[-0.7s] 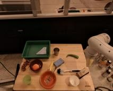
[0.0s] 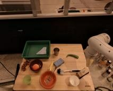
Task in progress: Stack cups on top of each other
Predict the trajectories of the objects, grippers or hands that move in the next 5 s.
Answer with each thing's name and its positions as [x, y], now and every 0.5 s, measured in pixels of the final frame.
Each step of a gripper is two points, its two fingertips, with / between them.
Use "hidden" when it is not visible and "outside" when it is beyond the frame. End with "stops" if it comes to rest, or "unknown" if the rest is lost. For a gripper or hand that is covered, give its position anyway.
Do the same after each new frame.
robot's right gripper: [88, 67]/[85, 53] [88, 67]/[85, 53] [88, 67]/[84, 54] [88, 67]/[83, 55] [88, 68]/[82, 56] [88, 70]/[81, 57] [88, 71]/[80, 59] [88, 71]/[80, 59] [82, 66]/[73, 55] [77, 62]/[66, 54] [73, 59]/[62, 52]

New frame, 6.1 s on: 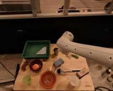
robot's right gripper: [70, 59]/[59, 52] [69, 59]/[59, 53] [69, 58]/[57, 52] [63, 54]/[52, 51] [61, 52]/[50, 49] [59, 50]/[48, 48] [60, 50]/[49, 48] [61, 51]/[51, 49] [61, 52]/[51, 50] [60, 52]/[53, 51] [58, 52]/[56, 52]

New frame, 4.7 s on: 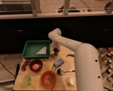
small metal cup: [56, 52] [56, 50] [55, 49] [55, 48] [55, 49] [55, 49] [54, 50] [54, 51] [53, 52] [53, 52] [56, 53]
robot's right gripper: [59, 52]/[54, 52] [57, 52]/[57, 52] [56, 50]/[56, 50] [55, 48]/[54, 48] [56, 48]/[55, 48] [56, 49]/[55, 49] [55, 50]/[54, 50] [54, 51]/[53, 51] [54, 52]/[52, 52] [53, 52]/[52, 52] [57, 53]/[56, 52]

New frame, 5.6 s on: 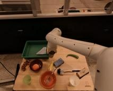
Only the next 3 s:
small metal cup: [52, 54] [45, 57] [40, 61] [34, 65] [29, 70] [30, 73] [30, 75]
robot's right gripper: [51, 54]/[50, 54] [44, 57]/[43, 57] [37, 61]/[36, 62] [32, 65]/[31, 66] [28, 70]/[27, 70] [29, 73]/[28, 73] [29, 75]/[28, 76]

